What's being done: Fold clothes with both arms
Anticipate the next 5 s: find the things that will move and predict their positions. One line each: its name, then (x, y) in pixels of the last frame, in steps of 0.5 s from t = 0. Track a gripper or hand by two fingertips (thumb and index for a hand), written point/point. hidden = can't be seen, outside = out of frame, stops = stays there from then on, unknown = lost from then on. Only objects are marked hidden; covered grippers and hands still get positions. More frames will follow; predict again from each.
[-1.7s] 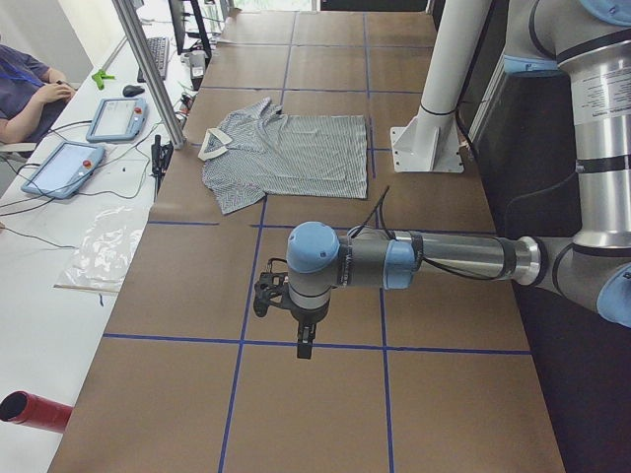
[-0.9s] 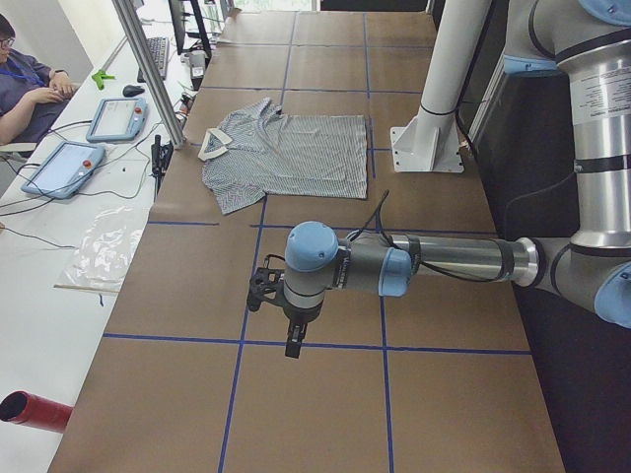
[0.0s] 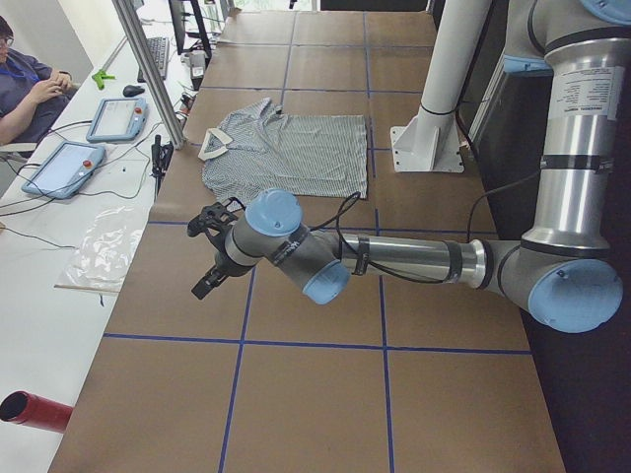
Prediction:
human hand on the left: (55, 84)/(62, 90) (52, 80)/(59, 85) (48, 77)/(56, 81) (46, 74)/(54, 78) (46, 73)/(55, 77) (46, 73)/(55, 77) (46, 74)/(54, 79) (46, 74)/(55, 79) (48, 76)/(56, 80) (53, 79)/(61, 84) (52, 81)/(60, 86)
human hand on the right: (58, 81)/(67, 89) (56, 77)/(64, 85) (53, 74)/(61, 81) stops
robot's left gripper: (200, 292)/(228, 267) (199, 270)/(226, 248) stops
robot's right gripper: (291, 13)/(287, 5) (273, 33)/(272, 25) (258, 72)/(262, 66) (259, 92)/(265, 87) (265, 99)/(269, 94) (267, 101)/(271, 96) (267, 102)/(271, 97) (268, 101)/(270, 99) (266, 99)/(266, 99) (256, 100)/(256, 100) (246, 115)/(246, 115)

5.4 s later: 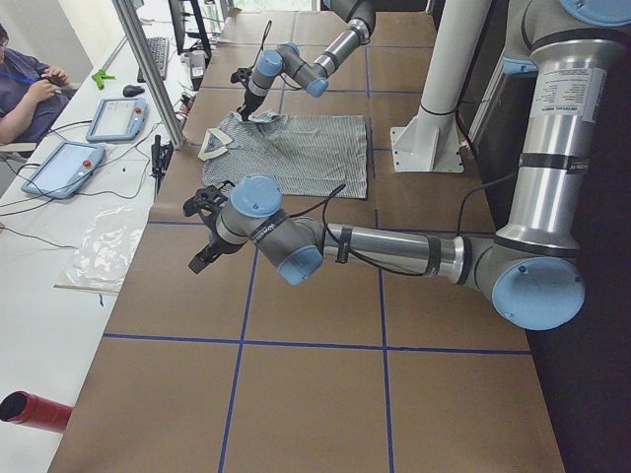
robot's left gripper: (198, 267)/(225, 246) (198, 267)/(225, 246) (197, 264)/(224, 243) (195, 226)/(217, 204) (219, 200)/(233, 181) (224, 207)/(228, 195) (222, 215)/(225, 205) (224, 217)/(226, 208) (224, 217)/(226, 210) (224, 209)/(225, 209) (227, 186)/(227, 186)
robot's right gripper: (245, 121)/(245, 121) (242, 125)/(245, 124) (236, 122)/(247, 113) (241, 93)/(249, 82) (254, 62)/(256, 51) (265, 52)/(265, 43) stops

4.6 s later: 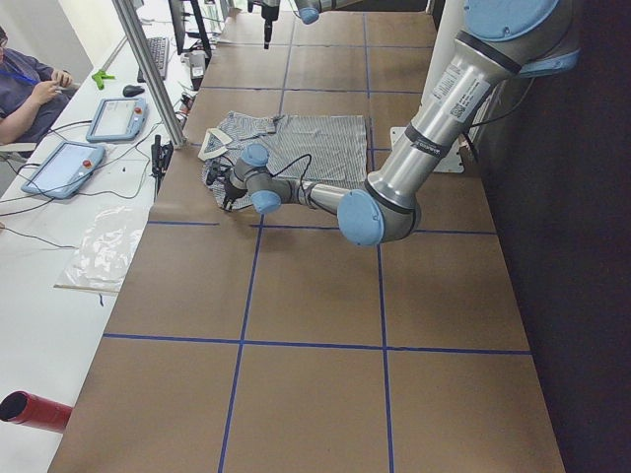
human hand on the right: (55, 79)/(64, 85) (56, 79)/(65, 85) (57, 81)/(64, 87) (55, 86)/(62, 93) (54, 85)/(61, 93) (54, 84)/(61, 93) (53, 84)/(60, 93) (50, 82)/(57, 90) (47, 81)/(54, 88) (44, 81)/(51, 87) (43, 79)/(49, 86)
robot's left gripper: (224, 208)/(224, 208) (229, 182)/(229, 182) (246, 158)/(246, 157) (246, 159)/(247, 155) (256, 157)/(264, 142) (285, 159)/(294, 142) (330, 173)/(334, 154) (361, 186)/(360, 174) (364, 196)/(363, 185) (365, 199)/(364, 188) (364, 200)/(364, 190)
robot's right gripper: (267, 52)/(268, 43) (267, 52)/(268, 43) (267, 52)/(268, 43) (267, 51)/(267, 43) (272, 61)/(274, 54) (309, 91)/(312, 85) (353, 111)/(357, 104) (360, 114)/(365, 107) stops

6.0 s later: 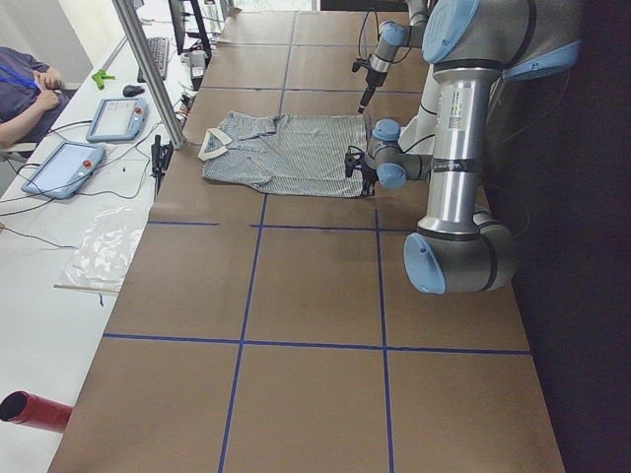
striped polo shirt: (285, 155) (285, 155) (285, 155) (285, 155) (285, 155) (286, 153) (295, 145) (301, 146) (294, 147) (286, 148) (283, 149)
human hand on the left: (50, 93)/(58, 98) (46, 89)/(53, 94) (41, 86)/(48, 91) (40, 83)/(47, 86) (40, 81)/(48, 81) (41, 80)/(48, 79) (41, 84)/(49, 90) (41, 83)/(49, 90) (41, 82)/(48, 89) stops
robot's left gripper: (363, 195)/(363, 195) (363, 192)/(363, 192) (363, 191)/(363, 190) (363, 191)/(363, 190) (363, 191)/(363, 190) (364, 187)/(364, 187) (377, 156)/(376, 156) (375, 131)/(375, 130) (331, 136)/(331, 136) (298, 141)/(298, 141) (267, 153)/(267, 153)
robot's right gripper: (360, 114)/(365, 107) (358, 118)/(362, 111) (357, 121)/(361, 114) (358, 121)/(360, 117) (360, 120)/(360, 120) (360, 116)/(360, 116) (369, 87)/(369, 87) (372, 64)/(372, 64) (342, 70)/(342, 70) (310, 68)/(310, 68) (280, 83)/(280, 83)

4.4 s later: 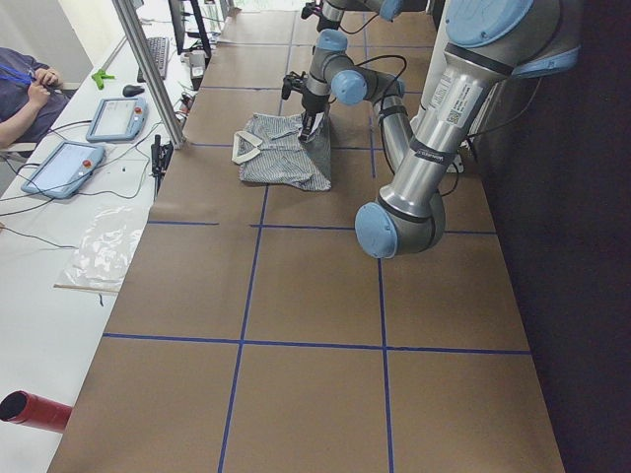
human hand on the left: (40, 82)/(47, 88) (38, 80)/(45, 87) (33, 78)/(41, 83) (27, 75)/(35, 77) (26, 73)/(34, 73) (25, 72)/(33, 71) (25, 70)/(33, 68) (26, 71)/(34, 70) (27, 73)/(36, 71) (26, 72)/(34, 71) (24, 71)/(31, 69)
human hand on the right: (36, 76)/(42, 83) (34, 74)/(40, 80) (33, 72)/(39, 78) (33, 69)/(39, 76) (31, 68)/(37, 75) (30, 67)/(35, 74) stops
robot's left gripper: (303, 140)/(303, 140) (271, 151)/(271, 150) (252, 171)/(252, 170) (248, 180)/(249, 180) (251, 179)/(255, 173) (268, 181)/(278, 164) (285, 183)/(294, 165) (305, 187)/(307, 174) (310, 189)/(311, 180) (315, 189)/(316, 181) (317, 186)/(317, 184)
robot's right gripper: (315, 67)/(315, 67) (284, 81)/(284, 81) (266, 98)/(266, 98) (265, 103)/(265, 103) (263, 105)/(268, 100) (269, 97)/(274, 86) (271, 94)/(276, 83) stops

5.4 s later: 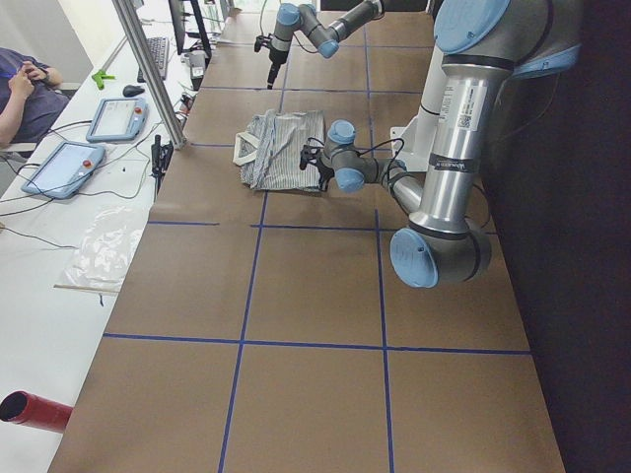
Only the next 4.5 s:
striped polo shirt: (282, 151) (281, 163) (265, 173) (255, 181) (251, 184) (250, 185) (250, 185) (251, 185) (252, 183) (255, 178)
human hand on the right: (27, 66)/(32, 74) (22, 65)/(25, 72) (19, 66)/(23, 73) (17, 68)/(23, 74) (16, 69)/(23, 75) (15, 68)/(22, 74) (14, 67)/(21, 73) (14, 66)/(21, 72) (15, 66)/(22, 72) (19, 64)/(24, 72)
robot's left gripper: (319, 189)/(320, 188) (289, 206)/(289, 206) (223, 215)/(224, 215) (191, 222)/(191, 222) (178, 226)/(193, 215) (179, 222)/(196, 208) stops
robot's right gripper: (271, 91)/(275, 80) (271, 91)/(275, 80) (270, 91)/(275, 80) (270, 91)/(275, 80) (266, 96)/(273, 86) (250, 121)/(260, 115) (249, 141)/(259, 136) (252, 145)/(261, 140) (257, 145)/(257, 144) (262, 137)/(263, 137)

